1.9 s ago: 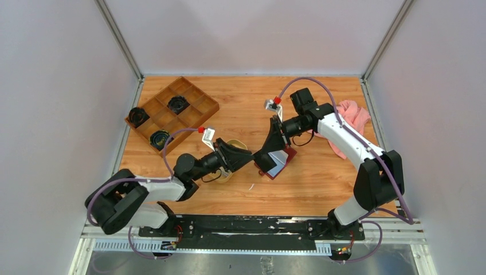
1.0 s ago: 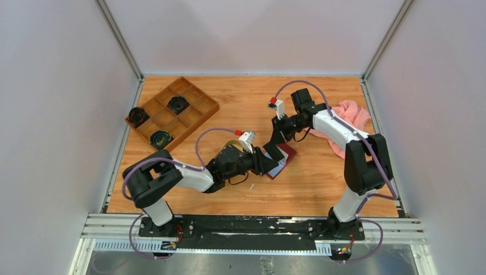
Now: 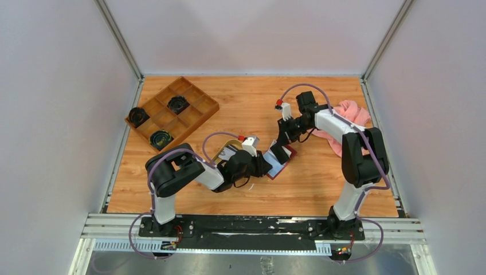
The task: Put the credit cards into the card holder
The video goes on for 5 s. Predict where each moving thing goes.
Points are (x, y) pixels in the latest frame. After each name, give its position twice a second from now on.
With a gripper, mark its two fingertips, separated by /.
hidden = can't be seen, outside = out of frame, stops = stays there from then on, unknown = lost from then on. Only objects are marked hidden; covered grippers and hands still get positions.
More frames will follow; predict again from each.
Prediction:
black credit card: (279, 153) (279, 155) (279, 156) (279, 157) (279, 157) (278, 157) (276, 158) (276, 159) (276, 160) (274, 161) (271, 162)
robot's right gripper: (277, 145)/(277, 145) (277, 147)/(277, 147) (277, 148)/(277, 148) (277, 149)/(277, 149) (276, 150)/(276, 150) (274, 151)/(274, 151) (270, 153)/(270, 153) (270, 157)/(274, 154) (274, 156)/(277, 153) (271, 158)/(272, 156) (270, 159)/(272, 157)

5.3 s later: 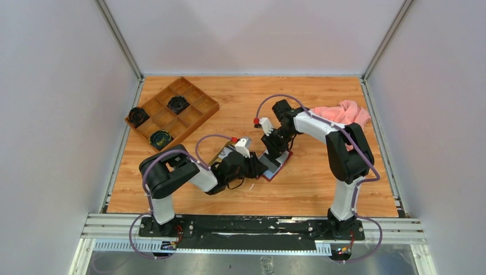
robot's left gripper: (264, 166)/(267, 167) (262, 169)/(263, 169) (261, 169)/(262, 169) (261, 169)/(262, 169) (261, 168)/(263, 169) (261, 168)/(262, 169) (261, 169)/(263, 169) (261, 166)/(265, 167) (256, 158)/(260, 160) (229, 153)/(244, 158) (253, 160)/(261, 161)
robot's right gripper: (271, 160)/(272, 158) (273, 158)/(274, 158) (274, 158)/(274, 158) (271, 162)/(271, 162) (270, 162)/(270, 162) (269, 159)/(269, 159) (266, 159)/(266, 159) (266, 159)/(266, 159) (270, 155)/(272, 149) (274, 154)/(276, 152) (287, 151)/(287, 151)

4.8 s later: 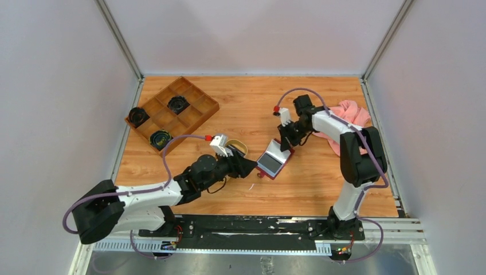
robot's left gripper: (247, 161)/(257, 162) (264, 159)/(272, 159) (264, 163)/(272, 163) (261, 168)/(270, 166) (261, 169)/(269, 167) (262, 169)/(268, 167) stops
robot's right gripper: (281, 150)/(281, 150) (285, 153)/(286, 153) (279, 145)/(280, 142) (274, 163)/(274, 163) stops

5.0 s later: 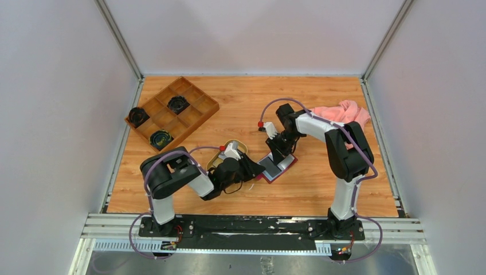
black credit card: (271, 168) (271, 168) (271, 168) (271, 168) (271, 168) (271, 168) (272, 167) (274, 165) (277, 163) (283, 162) (286, 162)
robot's left gripper: (261, 169)/(265, 167) (262, 168)/(265, 167) (262, 168)/(265, 166) (261, 168)/(264, 166) (261, 167)/(264, 165) (262, 166)/(265, 164) (264, 164)/(266, 162) (267, 162)/(270, 160) (274, 159)/(277, 158) (279, 157)/(283, 156) (281, 158)/(288, 156)
robot's right gripper: (275, 164)/(275, 164) (275, 164)/(275, 164) (275, 164)/(275, 164) (275, 164)/(275, 164) (275, 164)/(275, 164) (275, 164)/(275, 164) (274, 165)/(275, 164) (277, 157)/(278, 156) (279, 156)/(280, 155) (287, 149)/(287, 149) (287, 147)/(288, 146)

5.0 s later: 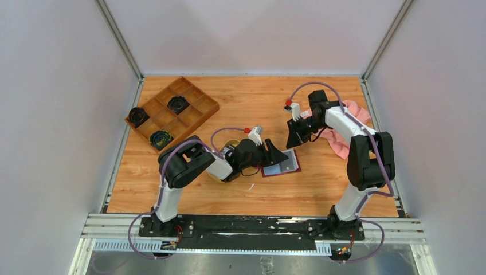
robot's left gripper: (281, 158)/(288, 157) (271, 143)/(278, 145) (231, 136)/(248, 143) (220, 140)/(237, 142) (190, 124)/(209, 118) (178, 135)/(192, 123) (176, 138)/(188, 125) stops
robot's right gripper: (287, 147)/(288, 146) (286, 149)/(286, 149) (289, 157)/(289, 157) (276, 147)/(277, 142) (239, 149)/(241, 139) (228, 157)/(232, 145) (227, 163)/(232, 152) stops

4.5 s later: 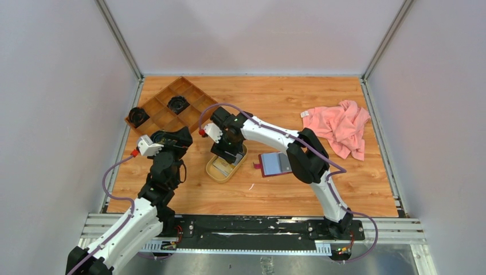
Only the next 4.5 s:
robot's left gripper: (174, 140)/(184, 126) (173, 140)/(184, 126) (173, 140)/(184, 126) (174, 140)/(185, 126) (180, 136)/(193, 127) (185, 138)/(197, 131) (192, 143)/(204, 136) (203, 153)/(212, 146) stops

